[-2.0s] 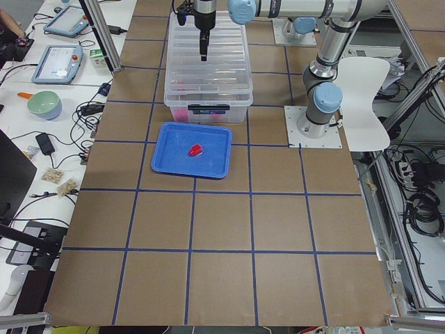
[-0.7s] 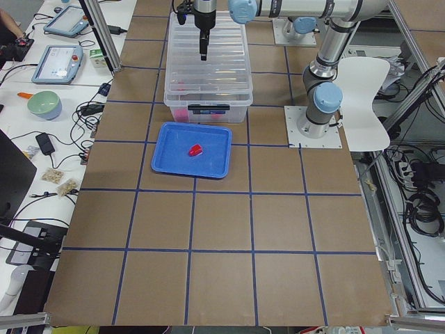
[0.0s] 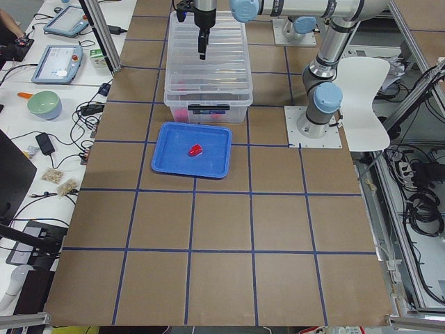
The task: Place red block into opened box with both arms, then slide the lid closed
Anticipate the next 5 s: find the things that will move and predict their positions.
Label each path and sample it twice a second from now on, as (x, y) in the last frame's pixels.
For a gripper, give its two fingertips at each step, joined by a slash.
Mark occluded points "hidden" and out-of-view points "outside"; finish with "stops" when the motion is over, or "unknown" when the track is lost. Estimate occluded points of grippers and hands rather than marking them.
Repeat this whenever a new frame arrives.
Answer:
red block: (195, 150) (195, 150) (195, 150) (195, 150) (195, 150) (195, 150) (196, 150) (196, 150) (194, 146) (190, 138) (195, 108)
clear ribbed plastic lid: (208, 51) (208, 50) (208, 48) (208, 46) (207, 41) (207, 37) (207, 33) (207, 30) (207, 27) stops
robot's left gripper: (203, 59)/(206, 46) (203, 60)/(206, 46) (201, 63)/(205, 49) (201, 91)/(201, 75) (192, 132)/(191, 115) (197, 149)/(196, 131) (198, 153)/(197, 136) (196, 156)/(193, 142) (194, 154)/(192, 147) (187, 143)/(186, 136) (189, 117)/(188, 110)
robot's right gripper: (205, 10)/(208, 1) (203, 14)/(206, 5) (204, 14)/(207, 5) (204, 13)/(206, 3) (204, 9)/outside (204, 4)/outside (204, 2)/outside (205, 0)/outside outside outside outside

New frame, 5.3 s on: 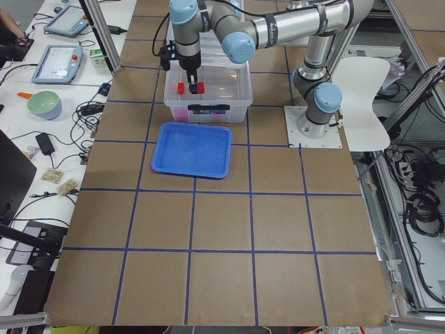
robot's left gripper: (194, 93)/(194, 87) (197, 79)/(198, 73) (200, 91)/(202, 86) (204, 98)/(205, 92) (201, 98)/(203, 86) (195, 87)/(198, 74) (202, 74)/(205, 60) (208, 60)/(209, 46) (208, 60)/(209, 46) stops

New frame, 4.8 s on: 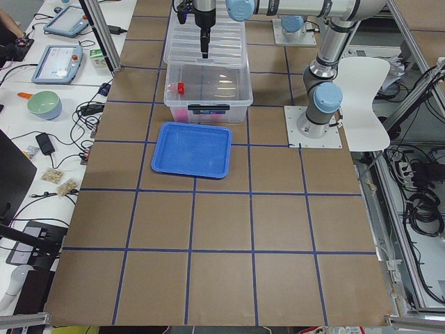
clear ribbed plastic lid: (206, 26) (206, 26) (206, 27) (206, 28) (206, 30) (206, 32) (205, 34) (205, 36) (204, 41) (203, 43) (203, 44)
robot's right gripper: outside outside outside outside outside (210, 1)/outside (210, 3)/outside (211, 6)/outside (213, 9)/(213, 1) stops

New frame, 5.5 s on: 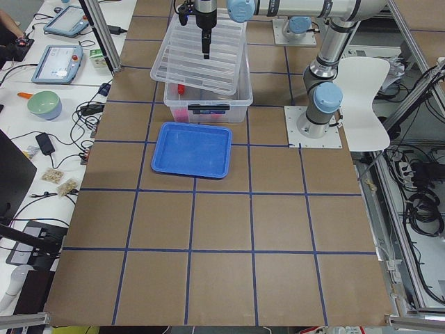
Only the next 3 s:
robot's right gripper: (216, 11)/(215, 3) (216, 11)/(215, 4) (216, 12)/(215, 4) (216, 1)/outside outside outside outside

